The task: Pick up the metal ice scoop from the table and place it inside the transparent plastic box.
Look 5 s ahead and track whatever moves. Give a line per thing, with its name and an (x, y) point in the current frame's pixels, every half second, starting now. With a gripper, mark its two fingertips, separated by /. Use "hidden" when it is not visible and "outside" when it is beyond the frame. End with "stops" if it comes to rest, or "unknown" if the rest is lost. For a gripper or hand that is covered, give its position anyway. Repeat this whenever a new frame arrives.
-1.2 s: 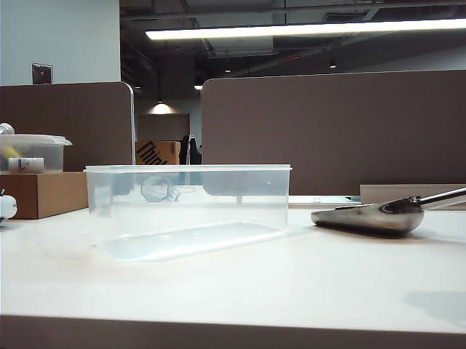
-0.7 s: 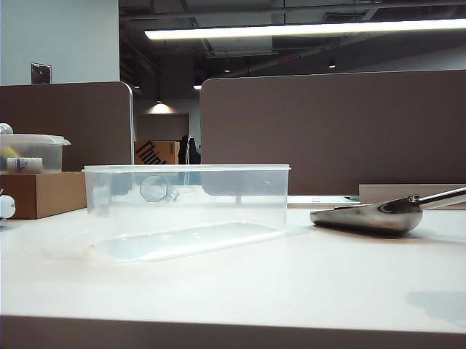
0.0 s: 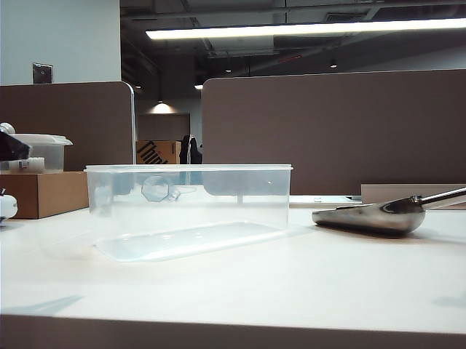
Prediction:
metal ice scoop: (390, 214) (390, 214) (390, 214) (390, 214) (390, 214) (388, 204) (359, 153) (273, 83) (211, 120) (185, 173) (186, 191)
robot's left gripper: (24, 156)/(24, 156) (32, 155)/(32, 155) (33, 155)/(33, 155) (34, 154)/(34, 154) (34, 155)/(34, 155) (34, 155)/(34, 155) (34, 155)/(34, 155) (17, 145)/(17, 145) outside stops
robot's right gripper: outside outside outside outside outside (459, 198)/(461, 207) (448, 137)/(449, 145) (331, 58)/(332, 66) (260, 96)/(261, 104) (237, 148)/(240, 155) (228, 123)/(241, 158)

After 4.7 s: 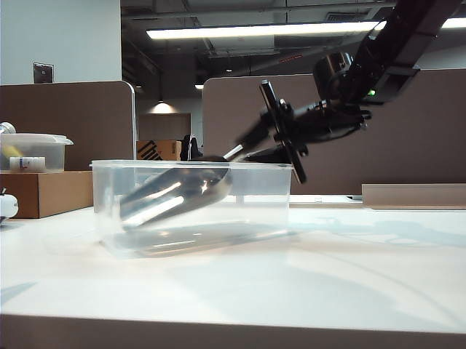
metal ice scoop: (183, 189) (187, 192) (192, 202) (190, 211) stops
robot's right gripper: (235, 151)/(239, 160) (228, 118)/(243, 157) (234, 89)/(248, 126) (245, 76)/(245, 78) outside outside outside outside outside outside outside

